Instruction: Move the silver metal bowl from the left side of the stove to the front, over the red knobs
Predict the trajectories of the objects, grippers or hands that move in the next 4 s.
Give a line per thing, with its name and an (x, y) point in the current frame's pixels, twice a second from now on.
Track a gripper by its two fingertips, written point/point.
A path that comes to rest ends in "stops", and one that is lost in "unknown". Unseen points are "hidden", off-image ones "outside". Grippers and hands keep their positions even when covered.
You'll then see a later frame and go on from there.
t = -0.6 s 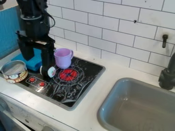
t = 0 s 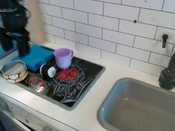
silver mushroom can: (15, 72) (15, 72) (15, 72) (15, 72) (15, 72) (15, 72) (22, 76) (32, 81) (40, 83)
black robot gripper: (22, 57)/(7, 51) (14, 58)/(4, 52) (5, 58)/(1, 53) (2, 62)/(0, 57) (5, 66)/(0, 62) (8, 70)/(0, 69) (15, 80)/(6, 79) (22, 82)/(11, 81) (26, 79)/(13, 78)

